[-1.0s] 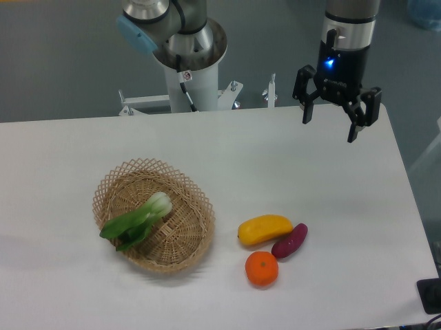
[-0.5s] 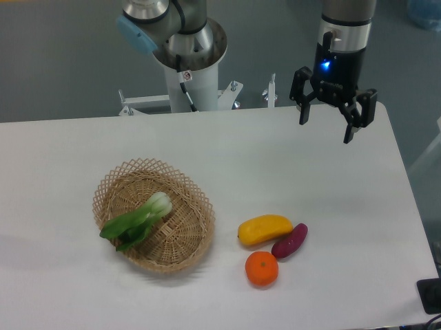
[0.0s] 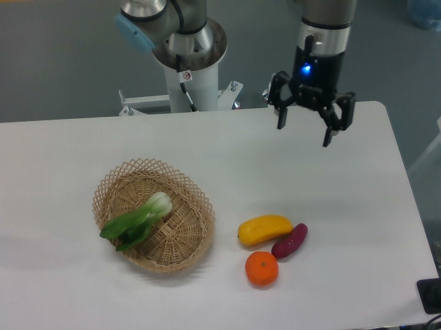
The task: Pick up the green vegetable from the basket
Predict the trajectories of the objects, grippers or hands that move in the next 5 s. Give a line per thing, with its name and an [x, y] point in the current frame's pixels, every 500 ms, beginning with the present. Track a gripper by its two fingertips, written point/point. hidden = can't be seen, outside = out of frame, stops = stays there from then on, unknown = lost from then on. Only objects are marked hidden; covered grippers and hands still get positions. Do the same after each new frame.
green bok choy: [136, 221] [136, 221] [136, 221] [136, 221] [136, 221] [136, 221] [136, 221] [138, 220] [161, 215] [201, 205] [277, 185]
gripper: [325, 144]/[283, 128] [297, 153]/[255, 139] [238, 173]/[199, 156] [189, 204]/[155, 184] [162, 224]/[131, 203] [158, 227]/[128, 208] [155, 226]/[127, 210] [149, 224]/[135, 216] [157, 223]/[142, 215] [213, 204]/[196, 196] [299, 184]/[282, 176]

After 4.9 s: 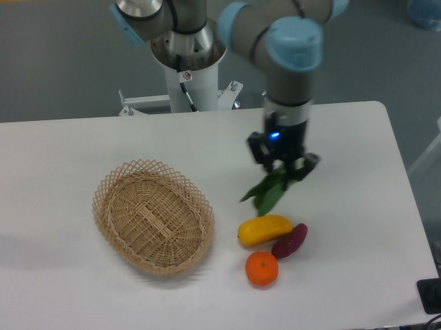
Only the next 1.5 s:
green bok choy: [272, 187] [313, 173] stops
gripper: [291, 186]/[273, 178] [330, 173]/[312, 165] stops

